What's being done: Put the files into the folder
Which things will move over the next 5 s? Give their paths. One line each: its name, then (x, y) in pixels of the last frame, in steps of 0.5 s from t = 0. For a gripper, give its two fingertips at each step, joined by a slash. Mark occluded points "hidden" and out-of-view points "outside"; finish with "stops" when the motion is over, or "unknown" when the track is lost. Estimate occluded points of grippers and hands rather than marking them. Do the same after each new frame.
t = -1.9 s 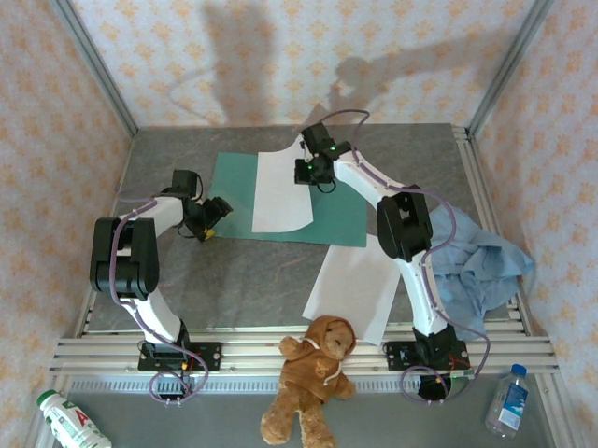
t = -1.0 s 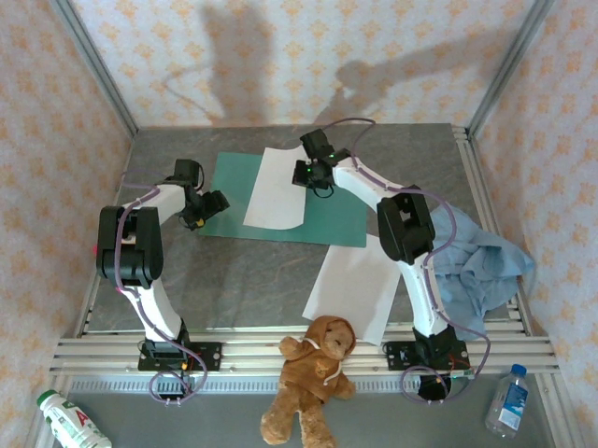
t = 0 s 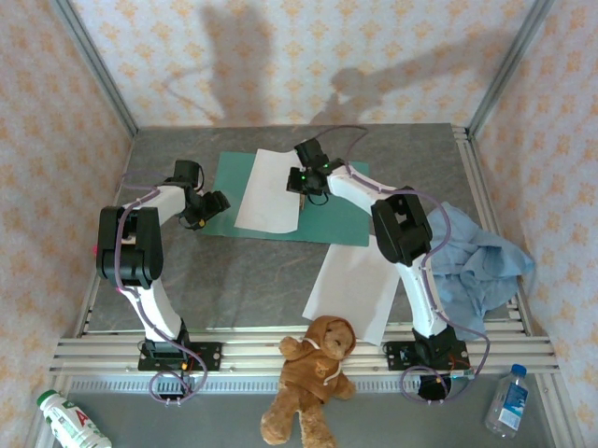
white paper sheet: (272, 190) (271, 191) (267, 190) (263, 190) (259, 190) (256, 190) (255, 190) (257, 190) stops
robot's right gripper: (294, 186)/(294, 186) (293, 190)/(293, 190) (288, 188)/(288, 188) (284, 190)/(284, 190) (279, 188)/(279, 188) (276, 190)/(276, 190) (275, 190)/(275, 190) (277, 189)/(277, 189) (282, 189)/(282, 189) stops

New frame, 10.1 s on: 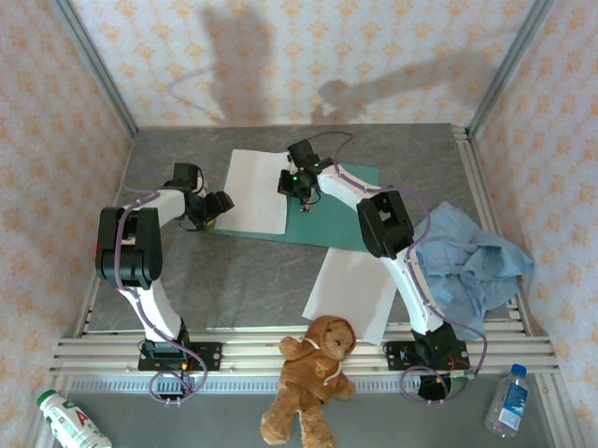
white paper sheet: (256, 191) (255, 192) (252, 194) (252, 194) (251, 195) (249, 198) (249, 200) (251, 203) stops
robot's left gripper: (213, 220)/(230, 208) (212, 220)/(231, 207) (203, 231)/(224, 217) (204, 235)/(223, 223) (206, 235)/(223, 224) (205, 235)/(222, 225) (205, 236)/(222, 225) (205, 235)/(222, 225) (204, 227)/(222, 216) (227, 185)/(247, 178) (256, 193)/(274, 188)
robot's right gripper: (281, 192)/(281, 192) (280, 192)/(280, 192) (277, 194)/(277, 194) (277, 194)/(277, 194) (276, 195)/(276, 195) (275, 197)/(275, 197) (275, 200)/(275, 200) (277, 203)/(277, 203) (272, 195)/(286, 198) (313, 180)/(327, 185) (320, 199)/(332, 204)

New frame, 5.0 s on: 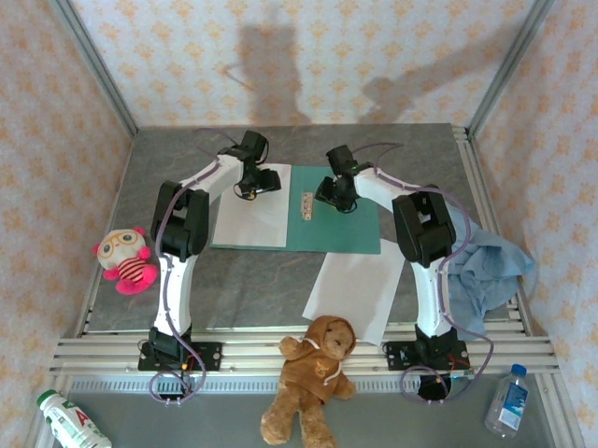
green folder: (297, 207) (297, 206) (297, 206) (297, 206) (296, 206) (292, 206) (283, 206) stops
white paper sheet: (253, 204) (253, 205) (252, 206) (252, 207) (252, 207) (247, 207) (238, 207) stops
robot's left gripper: (256, 192)/(274, 188) (256, 195)/(274, 191) (254, 196)/(272, 191) (254, 196)/(272, 192) (254, 197)/(272, 193) (247, 183)/(268, 178) (243, 219)/(261, 214) (242, 219)/(260, 213) (253, 211)/(270, 208) (281, 214)/(292, 215) (282, 216)/(289, 216)
robot's right gripper: (320, 199)/(332, 204) (322, 196)/(331, 202) (323, 196)/(331, 202) (322, 195)/(331, 201) (322, 195)/(330, 202) (321, 195)/(329, 201) (309, 194)/(317, 201) (310, 197)/(318, 204) (324, 199)/(333, 205) (329, 203)/(336, 207) (329, 205)/(336, 209)

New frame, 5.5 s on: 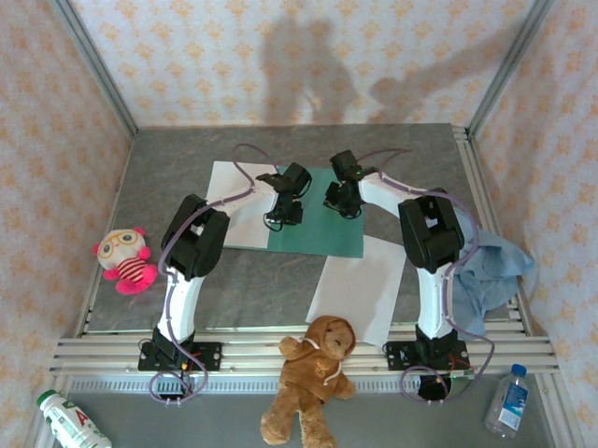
robot's left gripper: (285, 219)/(289, 219) (284, 217)/(292, 218) (285, 217)/(290, 217) (287, 218)/(288, 218) (288, 219)/(288, 219) (288, 220)/(288, 220) (289, 219)/(289, 219) (291, 219)/(291, 219) (291, 218)/(291, 218) (292, 215)/(292, 215) (287, 202)/(296, 203)

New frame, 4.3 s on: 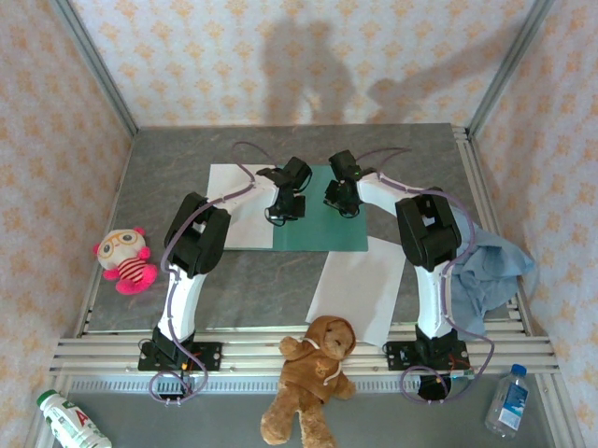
green folder: (282, 207) (282, 207) (275, 207) (274, 207) (274, 207) (274, 207) (274, 207) (273, 207) (272, 207) (268, 204) (262, 203)
white paper sheet: (238, 206) (238, 206) (231, 205) (231, 206) (231, 206) (231, 206) (231, 206) (230, 206) (229, 206) (223, 205) (219, 202)
white paper sheet: (358, 287) (358, 287) (358, 287) (358, 287) (358, 287) (358, 287) (359, 269) (364, 249) (371, 231) (377, 218) (379, 212)
robot's left gripper: (292, 217)/(292, 217) (289, 209)/(292, 209) (282, 194)/(294, 195) (273, 200)/(284, 200) (292, 210)/(304, 210) (314, 227)/(325, 228) (315, 230)/(325, 230) (296, 228)/(306, 228) (291, 229)/(300, 228) (285, 225)/(294, 224) (276, 224)/(284, 223)
robot's right gripper: (329, 204)/(336, 207) (329, 204)/(336, 207) (323, 207)/(329, 210) (321, 203)/(328, 206) (342, 187)/(352, 192) (368, 261)/(377, 267) (370, 250)/(378, 255) (373, 229)/(381, 234) (380, 211)/(387, 216) (387, 202)/(394, 206) (388, 193)/(396, 197)

